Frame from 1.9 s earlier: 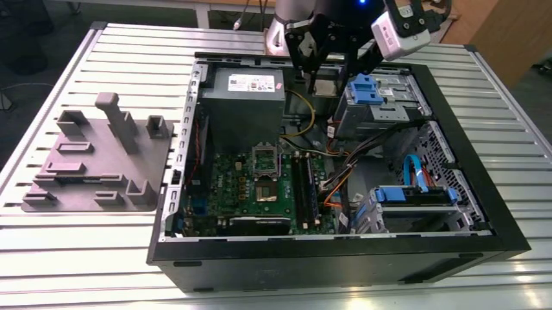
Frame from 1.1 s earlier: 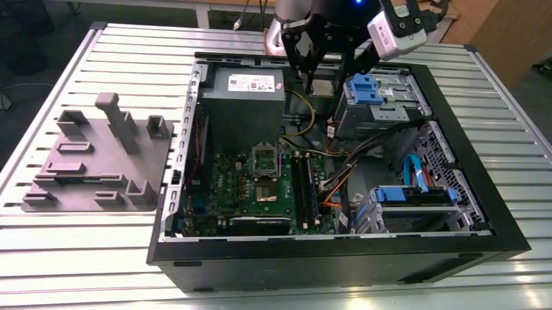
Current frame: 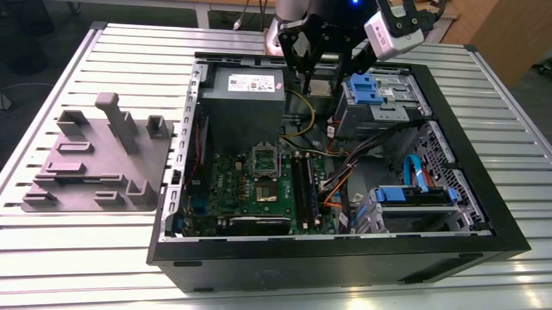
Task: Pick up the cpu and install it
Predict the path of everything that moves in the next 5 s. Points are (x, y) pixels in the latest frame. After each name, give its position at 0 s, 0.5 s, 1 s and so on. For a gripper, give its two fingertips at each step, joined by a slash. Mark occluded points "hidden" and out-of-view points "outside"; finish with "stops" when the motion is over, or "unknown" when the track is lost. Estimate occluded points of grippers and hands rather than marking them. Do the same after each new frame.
square silver CPU chip: (319, 88) (317, 88) (316, 88) (313, 89) (310, 89) stops
gripper: (334, 92)/(308, 92) (332, 92)/(307, 92) (328, 92)/(303, 92) (329, 94)/(303, 94) (324, 95)/(298, 94) stops

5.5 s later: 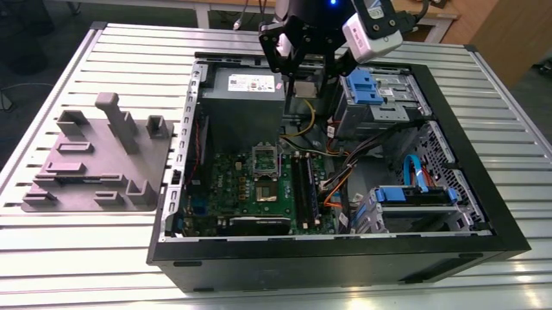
square silver CPU chip: (304, 90) (304, 90) (304, 90) (302, 90) (300, 93) (299, 95) (297, 97) stops
gripper: (319, 95)/(293, 94) (319, 95)/(293, 94) (319, 95)/(293, 94) (317, 95)/(291, 95) (316, 98)/(290, 98) (313, 100)/(286, 99) (311, 102)/(285, 102) stops

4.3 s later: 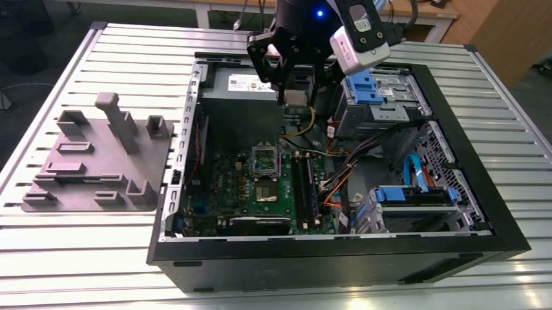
square silver CPU chip: (295, 98) (295, 99) (294, 100) (294, 101) (294, 102) (294, 102) (294, 104) (294, 105) (292, 108) (290, 111) (289, 114)
gripper: (310, 103)/(284, 103) (310, 103)/(284, 103) (310, 105)/(284, 105) (309, 106)/(283, 106) (309, 107)/(283, 107) (309, 108)/(283, 108) (309, 108)/(283, 108) (309, 111)/(283, 111) (305, 113)/(279, 114) (304, 117)/(278, 117) (304, 120)/(278, 121)

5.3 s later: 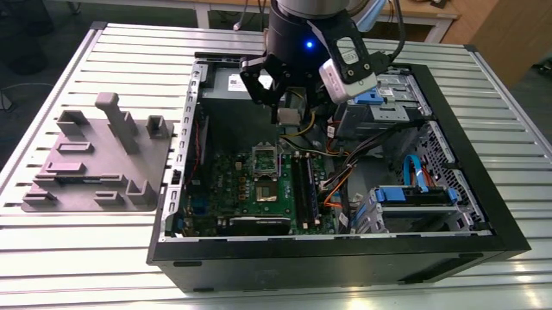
square silver CPU chip: (288, 116) (288, 117) (288, 117) (287, 118) (287, 119) (287, 122) (283, 127) (279, 131) (278, 136) (278, 140) (275, 145)
gripper: (303, 122)/(278, 122) (303, 122)/(278, 122) (303, 122)/(278, 122) (303, 122)/(278, 122) (302, 123)/(277, 123) (302, 127)/(277, 128) (297, 131)/(272, 132) (294, 136)/(269, 137) (293, 141)/(269, 141) (293, 146)/(268, 146) (290, 150)/(266, 150)

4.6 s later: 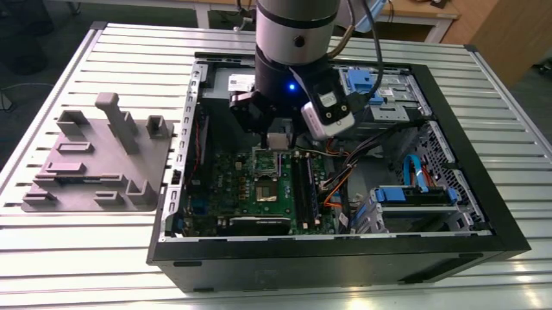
square silver CPU chip: (278, 141) (275, 145) (274, 147) (274, 147) (274, 147) (274, 149) (274, 150) (274, 151) (274, 153) stops
gripper: (292, 147)/(268, 147) (290, 150)/(266, 151) (290, 151)/(266, 152) (289, 152)/(266, 152) (289, 152)/(266, 153) (289, 154)/(266, 155) stops

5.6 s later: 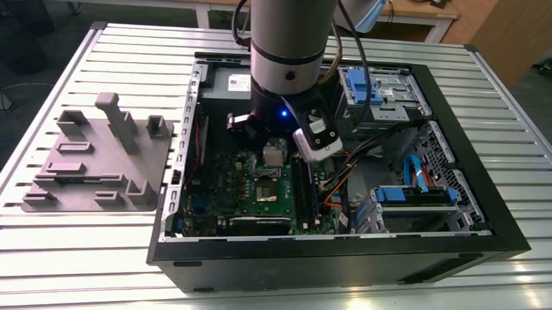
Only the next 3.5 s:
square silver CPU chip: (273, 158) (273, 161) (272, 164) (272, 167) stops
gripper: (288, 163)/(265, 163) (287, 166)/(265, 167) (287, 169)/(264, 170) (286, 172)/(264, 172) stops

